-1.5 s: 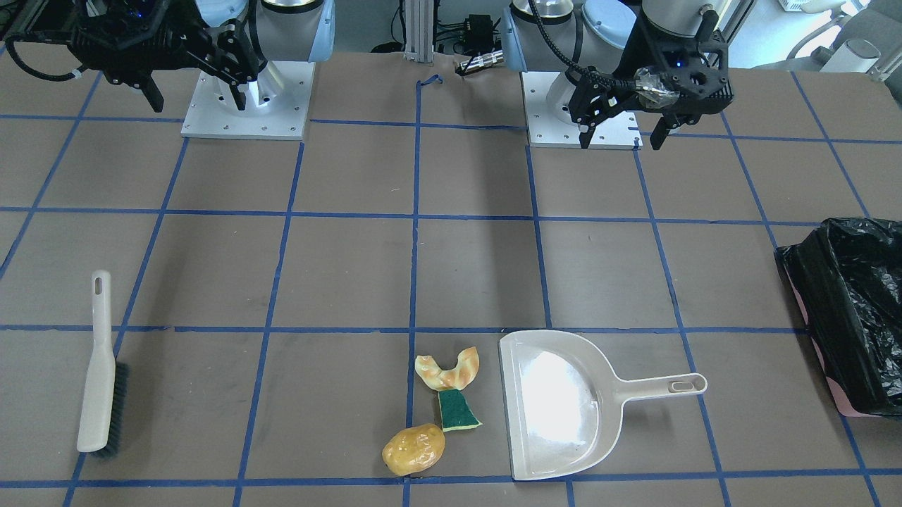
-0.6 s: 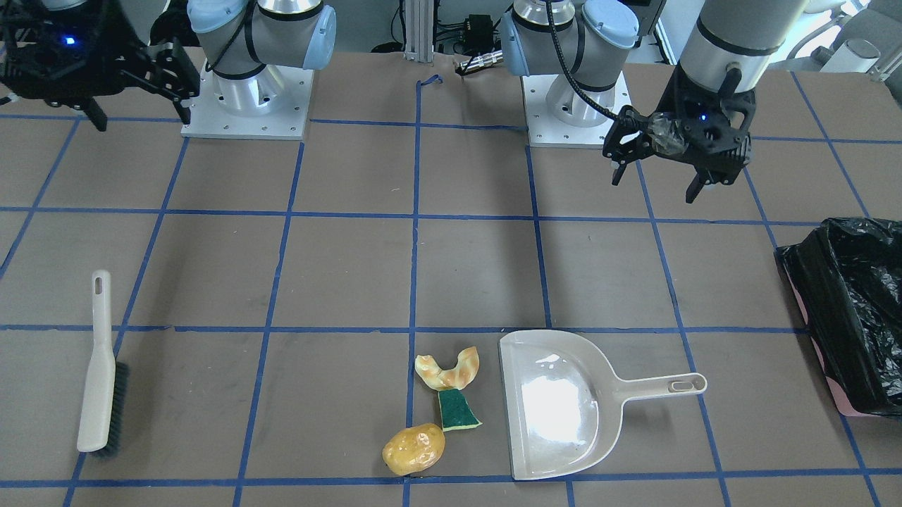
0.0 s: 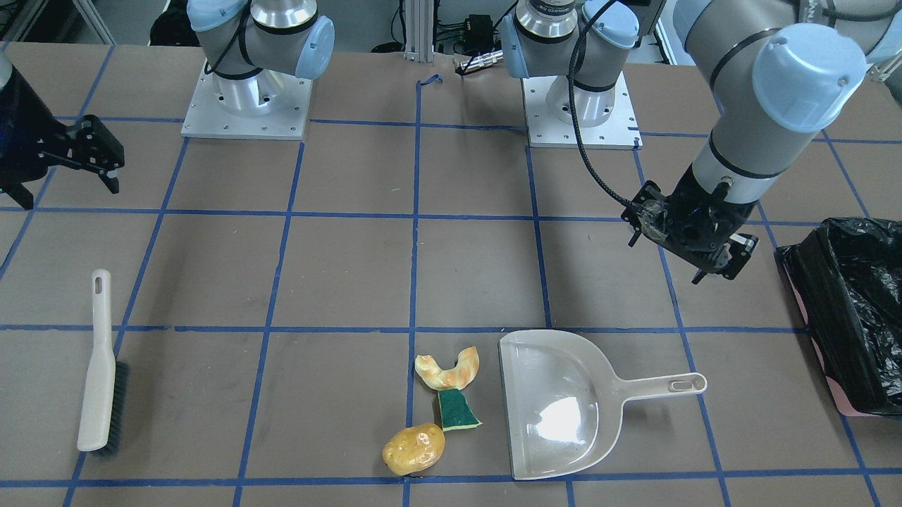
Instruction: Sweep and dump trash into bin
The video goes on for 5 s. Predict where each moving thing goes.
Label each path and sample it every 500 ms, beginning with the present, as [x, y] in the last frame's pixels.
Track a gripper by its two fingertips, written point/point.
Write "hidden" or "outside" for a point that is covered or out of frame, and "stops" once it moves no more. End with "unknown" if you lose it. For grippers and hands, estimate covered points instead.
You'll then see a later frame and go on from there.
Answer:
white hand brush: [101, 375] [101, 375] [101, 375] [101, 375] [101, 375] [101, 375] [108, 373] [112, 373] [130, 378] [203, 385] [277, 391]
robot's left gripper: [689, 279]/[632, 245] [680, 360]/[645, 308] [671, 418]/[653, 359] [674, 427]/[658, 369] [670, 418]/[655, 362] [662, 415]/[646, 360] [654, 403]/[644, 370] [653, 395]/[647, 375] [647, 395]/[642, 375] stops
robot's right gripper: [116, 189]/[37, 203] [114, 245]/[42, 260] [115, 279]/[50, 294] [127, 297]/[67, 313] [134, 301]/[78, 317] [132, 301]/[86, 313] [124, 303]/[94, 311] [117, 305]/[100, 309] [132, 311]/[115, 314] [207, 317]/[190, 319] [296, 312]/[279, 312]

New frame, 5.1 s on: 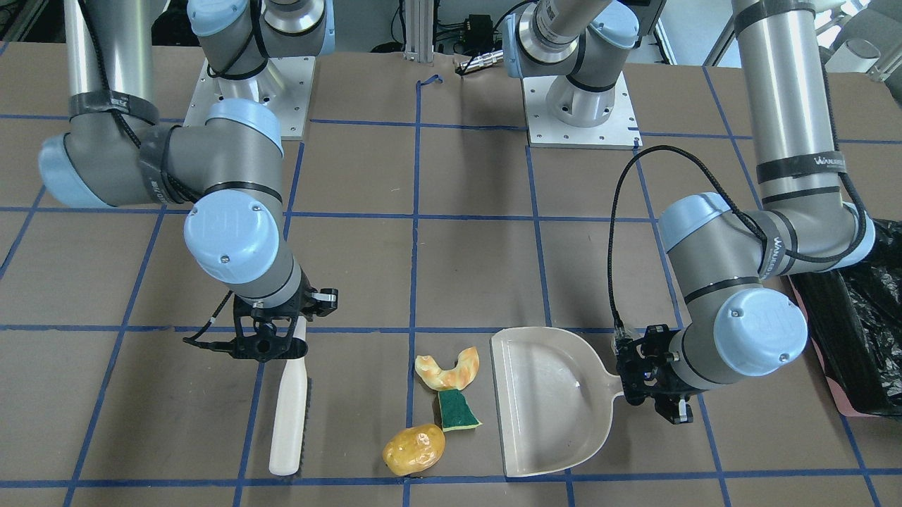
white hand brush: [293, 393] [333, 398] [374, 402] [420, 390] [466, 378] [515, 363] [521, 352] [511, 331] [474, 295] [446, 267] [457, 283]
curved croissant: [448, 372] [448, 372] [449, 371] [457, 365] [465, 358] [471, 348] stops
green and yellow sponge: [458, 411] [458, 411] [459, 411] [475, 410] [496, 407] [546, 390] [559, 387] [568, 385] stops
yellow potato: [413, 449] [414, 449] [417, 449] [463, 449] [508, 448] [543, 435] [556, 433] [564, 430] stops
robot's right gripper: [309, 314]/[293, 314] [353, 324]/[337, 323] [389, 330]/[374, 329] [430, 323]/[415, 322] [482, 312]/[467, 310] [527, 297]/[513, 296] [549, 285]/[534, 284] [530, 258]/[514, 256] [498, 224]/[483, 218] [483, 212]/[470, 205] [490, 226]/[478, 220]

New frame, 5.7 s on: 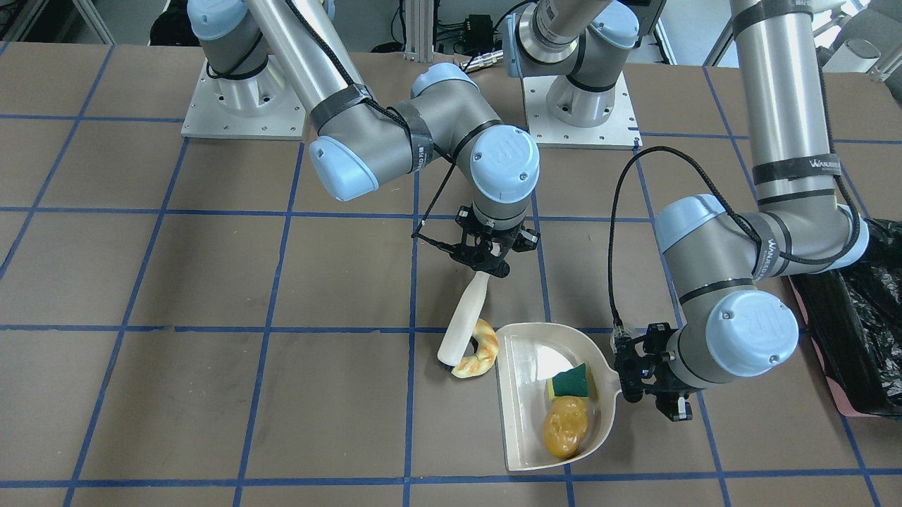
white hand brush: [472, 303] [499, 318] [516, 324] [505, 310] [456, 294] [360, 309] [266, 325] [178, 344] [113, 360] [107, 368] [101, 376]
white dustpan: [567, 393] [567, 394] [567, 394] [567, 395] [576, 396] [626, 394] [688, 380] [802, 319] [885, 273] hidden hidden
curved croissant: [478, 352] [509, 372] [531, 385] [534, 386] [545, 385] [592, 383] [653, 368] [768, 306] [853, 261] hidden hidden
green and yellow sponge: [568, 383] [571, 382] [574, 382] [578, 382] [588, 383] [636, 382] [697, 370] [809, 313] [892, 272] hidden hidden
yellow potato: [565, 425] [566, 427] [567, 428] [569, 428] [581, 429] [633, 429] [698, 416] [814, 355] [899, 310] hidden hidden
robot's left gripper: [646, 391]/[641, 371] [646, 392]/[642, 372] [646, 392]/[641, 372] [647, 392]/[642, 372] [654, 392]/[649, 373] [687, 396]/[680, 376] [777, 387]/[770, 366] outside outside outside outside
robot's right gripper: [502, 245]/[489, 240] [527, 264]/[513, 260] [543, 265]/[529, 262] [536, 246]/[521, 242] [490, 227]/[475, 223] [397, 231]/[380, 228] [294, 240]/[276, 239] [193, 271]/[176, 271] [139, 291]/[122, 291] [126, 303]/[109, 303] [129, 308]/[112, 308]

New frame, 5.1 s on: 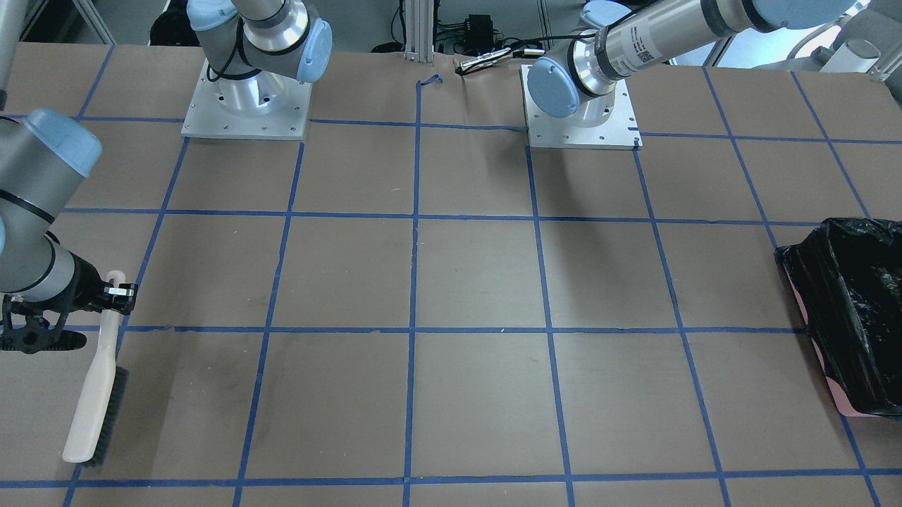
robot's right gripper: [129, 309]/[112, 309] [129, 310]/[113, 310] [130, 310]/[113, 310] [131, 310]/[114, 310] [132, 311]/[116, 311] [134, 311]/[112, 311] [140, 309]/[80, 309] [109, 275]/[41, 271] [152, 218]/[75, 217] [171, 173]/[93, 173] [205, 149]/[129, 152]

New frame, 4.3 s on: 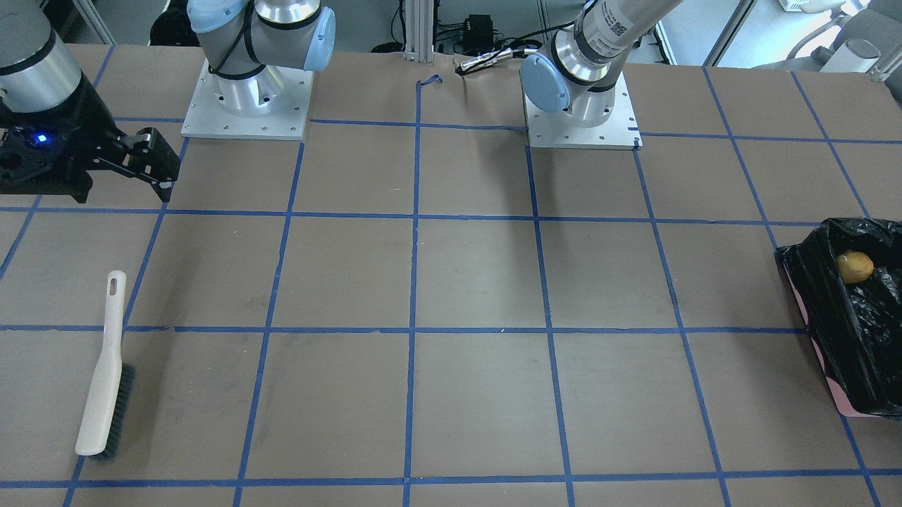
white dustpan: hidden hidden [858, 272] [837, 291] hidden hidden hidden hidden hidden hidden hidden
green and yellow sponge: hidden hidden [819, 280] [797, 303] hidden hidden hidden hidden hidden hidden hidden
robot's left gripper: outside outside outside outside outside/[899, 288] outside outside outside outside outside outside
robot's right gripper: [167, 197]/[89, 197] [188, 151]/[111, 152] [226, 156]/[152, 162] [242, 167]/[169, 175] [231, 169]/[157, 173] [217, 165]/[140, 167] [213, 162]/[136, 162] [220, 160]/[143, 161] stops

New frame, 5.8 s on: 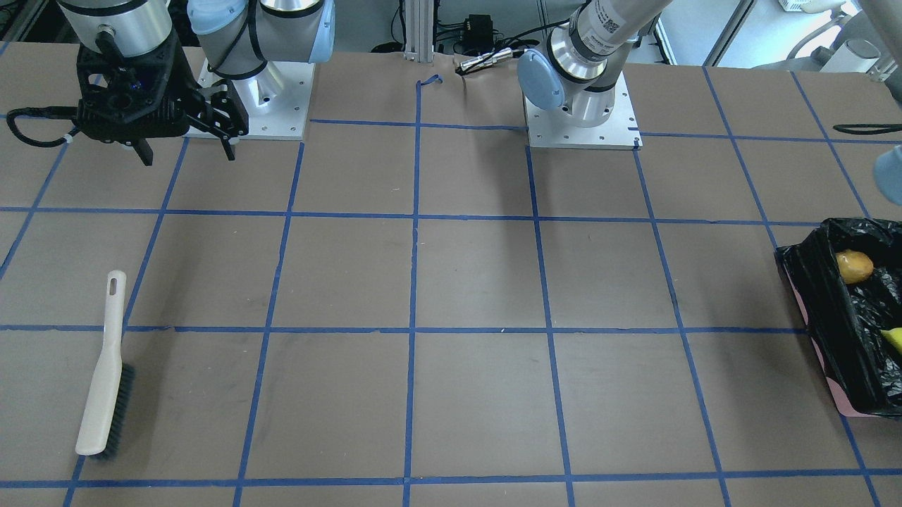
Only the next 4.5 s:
white dustpan: hidden hidden [901, 299] [829, 317] [739, 340] [658, 366] [605, 395] [587, 406] [584, 414] [582, 414]
robot's left gripper: outside outside outside outside [859, 340]/[851, 318] [749, 375]/[744, 353] [688, 411]/[686, 389] [671, 416]/[668, 395] [667, 413]/[662, 389] [667, 400]/[652, 362]
robot's right gripper: [231, 157]/[155, 161] [250, 147]/[177, 156] stops

